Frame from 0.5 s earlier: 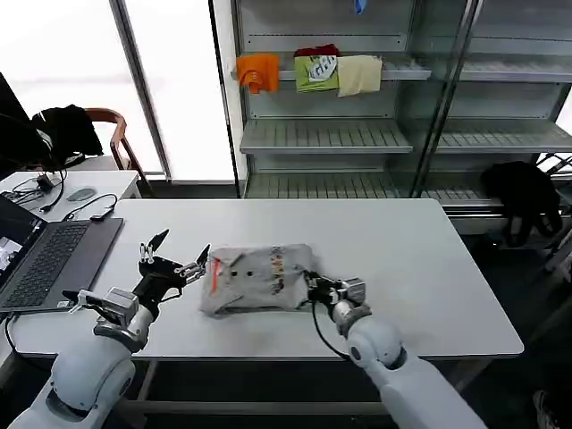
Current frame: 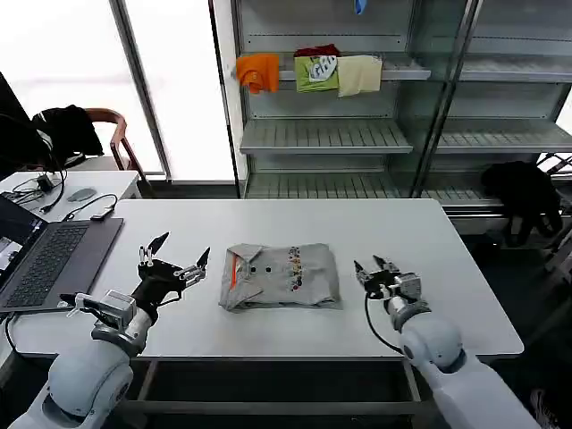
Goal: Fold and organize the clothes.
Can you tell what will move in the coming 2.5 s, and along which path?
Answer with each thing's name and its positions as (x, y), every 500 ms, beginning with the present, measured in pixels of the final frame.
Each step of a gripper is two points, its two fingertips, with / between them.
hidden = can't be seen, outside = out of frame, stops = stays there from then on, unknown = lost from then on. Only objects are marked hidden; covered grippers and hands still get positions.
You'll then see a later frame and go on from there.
robot's left gripper: (172, 236)/(207, 248) (175, 248)/(210, 257) (158, 277)/(193, 282) (138, 285)/(175, 287) (129, 286)/(166, 288) (127, 288)/(163, 289)
robot's right gripper: (338, 265)/(365, 257) (392, 250)/(426, 244) (430, 279)/(469, 277) (437, 292)/(477, 291) (438, 298)/(479, 296) (438, 298)/(480, 296)

